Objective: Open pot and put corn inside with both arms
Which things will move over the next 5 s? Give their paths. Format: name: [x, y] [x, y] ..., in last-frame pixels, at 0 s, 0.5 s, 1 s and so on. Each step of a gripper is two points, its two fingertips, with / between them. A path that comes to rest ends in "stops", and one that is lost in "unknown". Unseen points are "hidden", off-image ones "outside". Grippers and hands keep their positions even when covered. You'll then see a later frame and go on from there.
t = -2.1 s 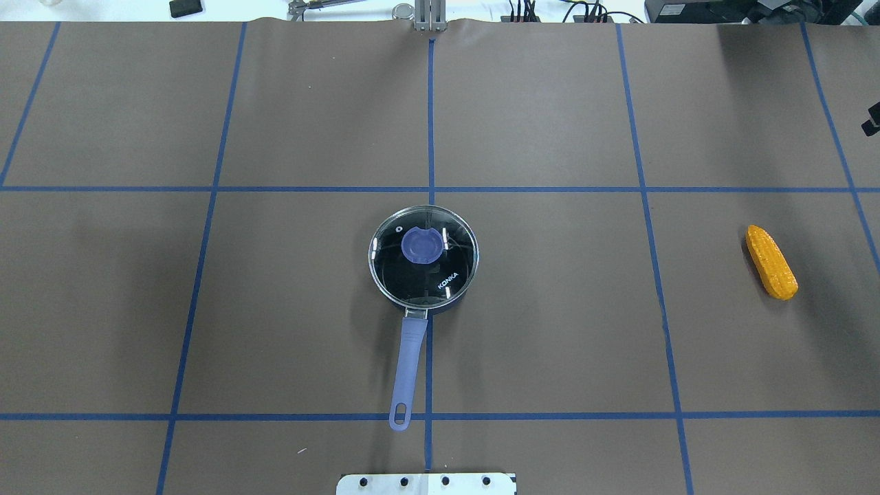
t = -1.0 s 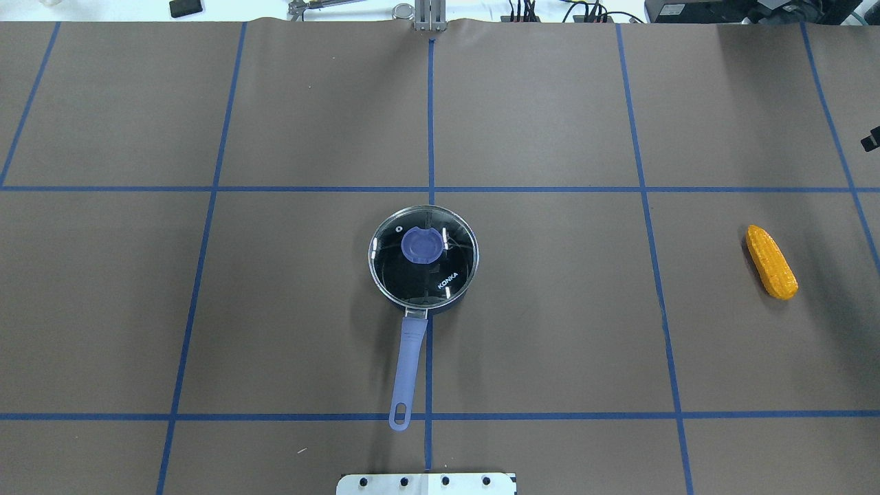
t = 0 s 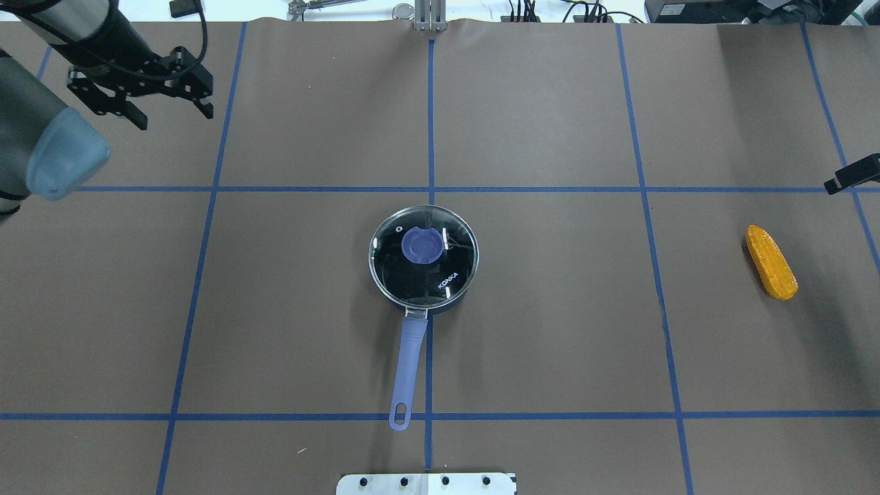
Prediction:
robot's left gripper: [149, 124]/[210, 114] [244, 159]/[305, 144] [319, 192]/[384, 175] [353, 226]/[417, 212] [379, 238]/[440, 228] [383, 237]/[443, 232] [388, 245]/[447, 241] [396, 247]/[453, 242] stops
robot's right gripper: [829, 188]/[874, 176] [806, 210]/[851, 200] [788, 226]/[834, 219] [771, 240]/[817, 231] [764, 250]/[810, 240] [762, 253]/[807, 243] [761, 258]/[806, 247] [759, 261]/[803, 250] [757, 265]/[801, 253] [749, 268]/[791, 256] [755, 267]/[775, 261]

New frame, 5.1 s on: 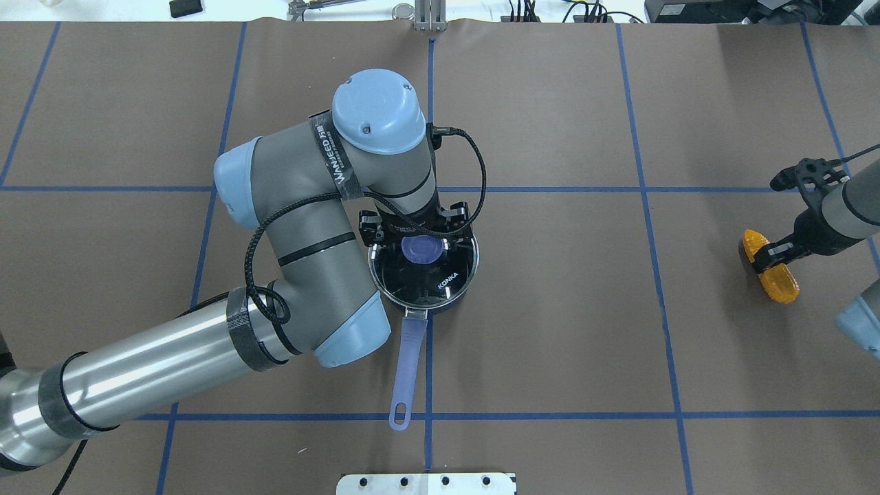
glass lid with blue knob: [424, 256] [424, 256] [424, 256] [424, 256] [423, 256] [422, 256] [406, 236] [383, 209] [360, 181] [312, 143] [274, 123]
yellow corn cob: [770, 267] [772, 267] [773, 263] [772, 255] [766, 240] [756, 226] [720, 211] [673, 197] [627, 182] [558, 196] [479, 214]
robot's left gripper: [396, 248]/[451, 244] [397, 248]/[452, 244] [397, 248]/[453, 244] [397, 247]/[453, 243] [401, 247]/[448, 244] [399, 248]/[445, 245] [401, 249]/[441, 247] [399, 232]/[440, 229] [357, 183]/[399, 179] [285, 130]/[328, 130] [246, 109]/[289, 109]
robot's right gripper: [757, 268]/[777, 262] [759, 270]/[779, 263] [756, 268]/[776, 261] [759, 259]/[778, 253] [752, 242]/[772, 236] [742, 228]/[763, 222] [727, 210]/[748, 205] [691, 187]/[713, 182] [623, 178]/[645, 172] [540, 195]/[564, 188] [461, 212]/[485, 203]

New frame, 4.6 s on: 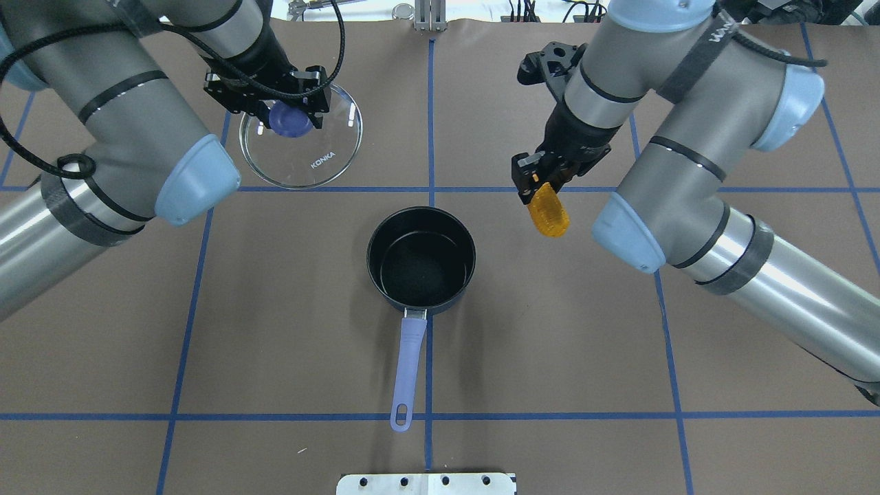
glass lid with blue knob: [301, 135] [272, 122] [261, 118] [260, 117] [257, 114] [259, 113] [261, 113] [256, 111] [227, 121] [180, 146] [133, 172]
yellow corn cob: [543, 201] [472, 218] [433, 237] [429, 255] [422, 268] [416, 267] stops
robot's left gripper: [277, 124]/[320, 124] [242, 107]/[285, 108] [234, 105]/[276, 106] [232, 105]/[275, 105] [230, 102]/[273, 102] [231, 101]/[273, 101] [234, 101]/[276, 102] [232, 100]/[274, 101] [198, 97]/[239, 101] [147, 116]/[185, 123] [102, 161]/[138, 168]
robot's right gripper: [527, 199]/[551, 192] [447, 213]/[471, 204] [416, 235]/[439, 225] [411, 254]/[435, 243] [404, 264]/[442, 244] [402, 253]/[450, 229] [428, 217]/[477, 196] [474, 192]/[521, 175] [537, 171]/[580, 153] [564, 163]/[607, 145] [577, 164]/[620, 146]

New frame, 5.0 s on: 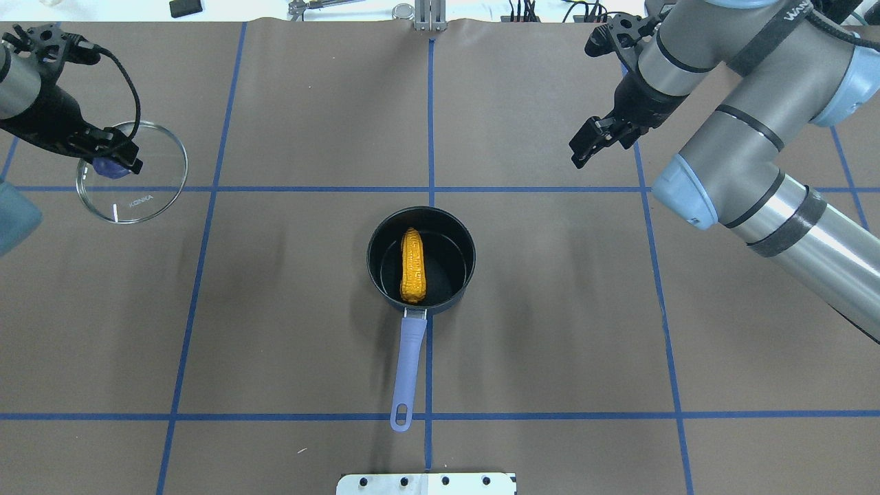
glass lid with blue knob: [132, 172] [111, 198] [98, 218] [98, 225] [103, 230] [113, 236] stops
robot's left gripper: [102, 161]/[137, 168] [73, 199]/[108, 205] [67, 209]/[101, 215] [69, 215]/[102, 221] [74, 222]/[106, 227] [77, 222]/[110, 228] [79, 224]/[115, 230] [77, 211]/[120, 218] [3, 156]/[48, 164] outside outside
robot's right gripper: [577, 164]/[620, 146] [586, 170]/[629, 151] [595, 176]/[637, 156] [597, 177]/[638, 157] [597, 177]/[639, 157] [597, 177]/[639, 157] [595, 178]/[636, 158] [611, 156]/[655, 136] [662, 111]/[712, 90] [773, 97]/[830, 85] outside

